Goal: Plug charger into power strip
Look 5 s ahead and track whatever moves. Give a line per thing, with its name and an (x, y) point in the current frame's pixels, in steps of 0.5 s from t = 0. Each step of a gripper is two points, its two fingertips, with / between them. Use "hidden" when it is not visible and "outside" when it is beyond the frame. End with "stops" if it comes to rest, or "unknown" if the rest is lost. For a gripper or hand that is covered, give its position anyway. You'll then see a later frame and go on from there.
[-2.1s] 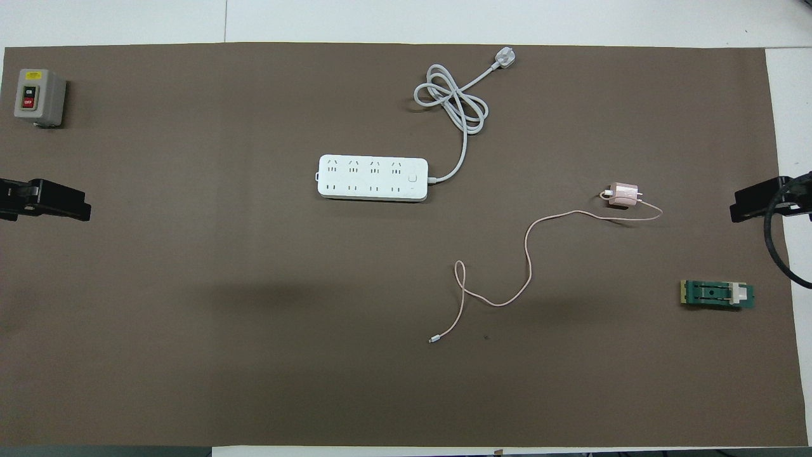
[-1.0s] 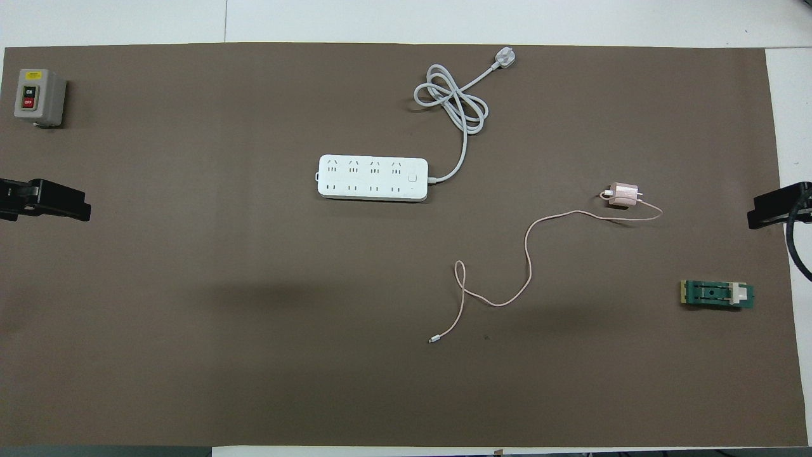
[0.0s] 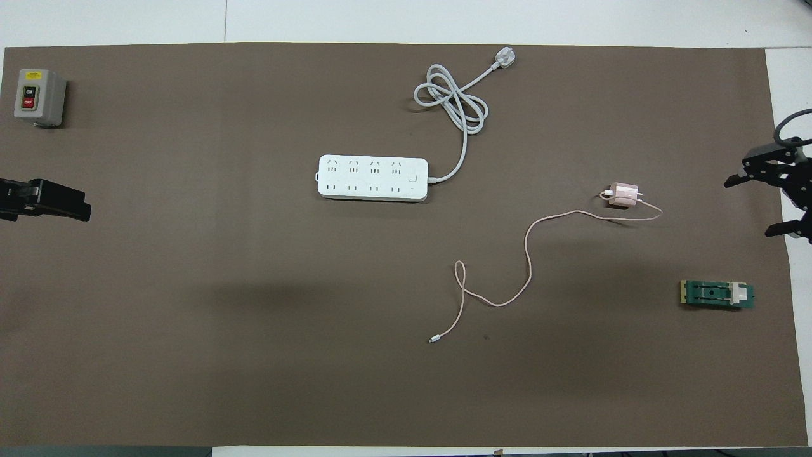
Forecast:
pink charger with cable: (623, 194) (623, 194) (623, 194) (623, 194) (623, 194) (623, 194) (622, 197) (622, 202) (622, 202) (624, 185) (594, 180)
robot's left gripper: (81, 212)/(12, 213) (81, 212)/(12, 213) (61, 210)/outside (74, 194)/(7, 193) (127, 173)/(62, 167) (145, 171)/(84, 166) (180, 167)/(129, 165) (233, 176)/(201, 185) (269, 182)/(256, 203) (320, 188)/(319, 208) (358, 201)/(364, 213)
robot's right gripper: (767, 228)/(728, 182) (710, 206)/(694, 156) (671, 206)/(663, 158) (651, 212)/(645, 167) (639, 220)/(634, 176) (633, 220)/(630, 177) (630, 222)/(627, 181) (625, 216)/(623, 191) (625, 215)/(623, 192) (628, 197)/(625, 173) (602, 193)/(598, 165)

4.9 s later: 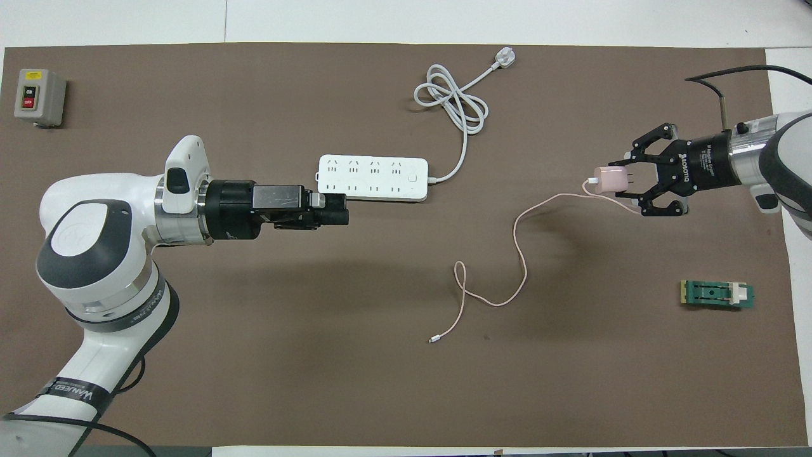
pink charger with cable: (612, 179) (548, 181) (479, 196) (436, 204) (435, 197) (432, 195) stops
robot's left gripper: (345, 201)/(348, 214) (382, 208)/(389, 216) (405, 206)/(408, 214) (418, 190)/(416, 200) (410, 185)/(409, 196) (414, 188)/(412, 198) (427, 197)/(424, 206) (432, 199)/(428, 208) (439, 193)/(436, 199) stops
robot's right gripper: (614, 194)/(610, 167) (557, 197)/(552, 169) (486, 214)/(480, 185) (445, 222)/(439, 192) (444, 215)/(439, 184) (441, 213)/(437, 182) (440, 213)/(436, 182) (440, 213)/(437, 182) (440, 213)/(436, 182) (440, 211)/(437, 180) (444, 223)/(440, 166)

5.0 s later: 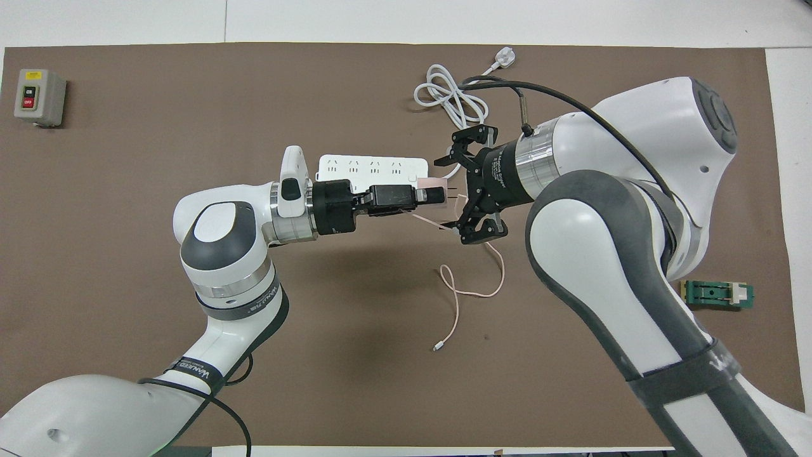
pink charger with cable: (431, 192) (397, 155) (346, 139) (237, 171) (124, 183) (84, 170) (88, 161) (135, 161) (246, 156) (298, 149) (313, 159)
robot's left gripper: (441, 191)/(439, 194) (422, 152)/(418, 157) (357, 138)/(352, 144) (259, 172)/(250, 174) (120, 199)/(106, 197) (98, 183)/(81, 183) (83, 163)/(67, 167) (153, 151)/(141, 165) (255, 151)/(254, 169) (300, 135)/(299, 151) (320, 161)/(319, 176)
robot's right gripper: (444, 223)/(440, 166) (452, 213)/(449, 154) (508, 186)/(510, 123) (587, 183)/(584, 113) (650, 191)/(619, 134) (718, 187)/(662, 164) (781, 210)/(712, 209) outside/(737, 223) outside/(745, 225) stops

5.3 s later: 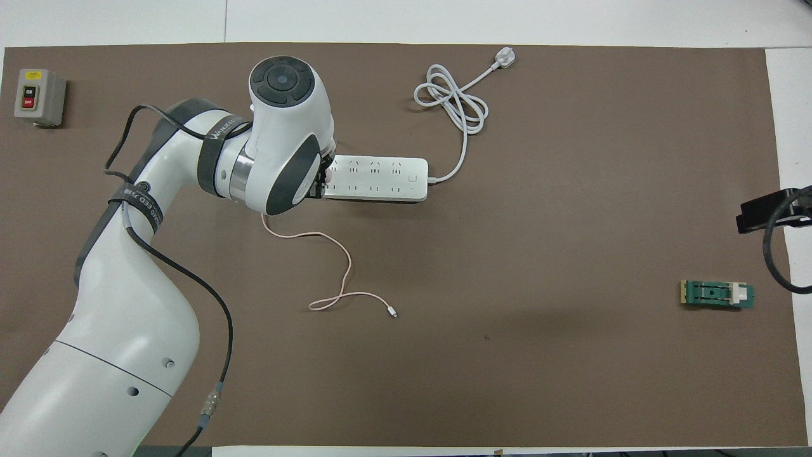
pink charger with cable: (320, 169) (327, 176) (329, 182) stops
robot's left gripper: (321, 167)/(321, 181) (329, 173)/(328, 187) (331, 180)/(330, 195) (331, 178)/(330, 192) (331, 179)/(330, 193) (331, 179)/(330, 193) (330, 179)/(330, 194) (330, 179)/(330, 194) (331, 179)/(330, 194) (332, 179)/(330, 194) (320, 155)/(312, 191)

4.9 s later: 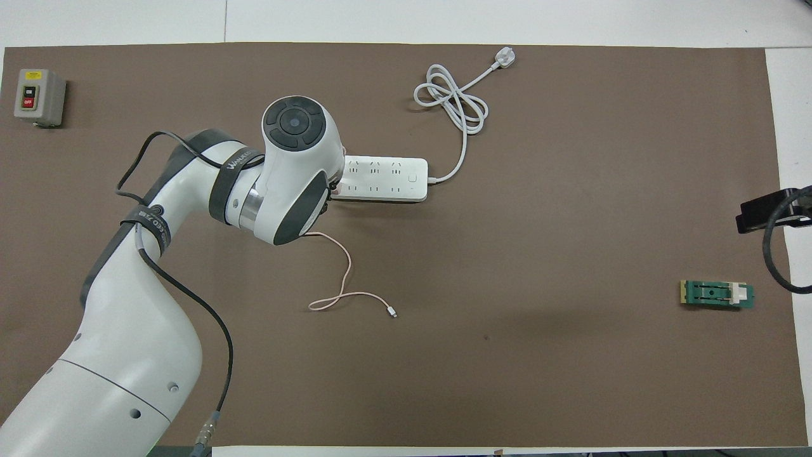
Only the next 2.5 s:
robot's left gripper: (331, 172)/(326, 195) (288, 136)/(268, 184) (179, 143)/(125, 179) (60, 194)/outside (85, 207)/(13, 214) (116, 209)/(48, 210)

